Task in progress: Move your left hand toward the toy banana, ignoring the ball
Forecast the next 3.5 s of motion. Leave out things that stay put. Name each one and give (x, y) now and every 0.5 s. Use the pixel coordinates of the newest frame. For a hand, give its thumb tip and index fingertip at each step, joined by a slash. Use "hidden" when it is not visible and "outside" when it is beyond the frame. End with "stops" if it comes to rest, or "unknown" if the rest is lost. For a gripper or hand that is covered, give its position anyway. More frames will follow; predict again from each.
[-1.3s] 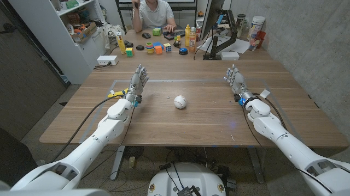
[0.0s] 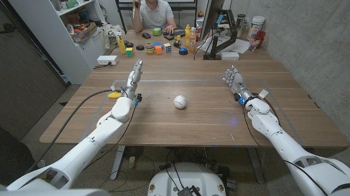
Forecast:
left robot hand: (142, 61)/(139, 60) (140, 60)/(133, 55) (138, 60)/(127, 51) (134, 63)/(127, 54) (132, 67)/(124, 58) (131, 71)/(123, 63) (133, 75)/(125, 68) (135, 80)/(127, 74)

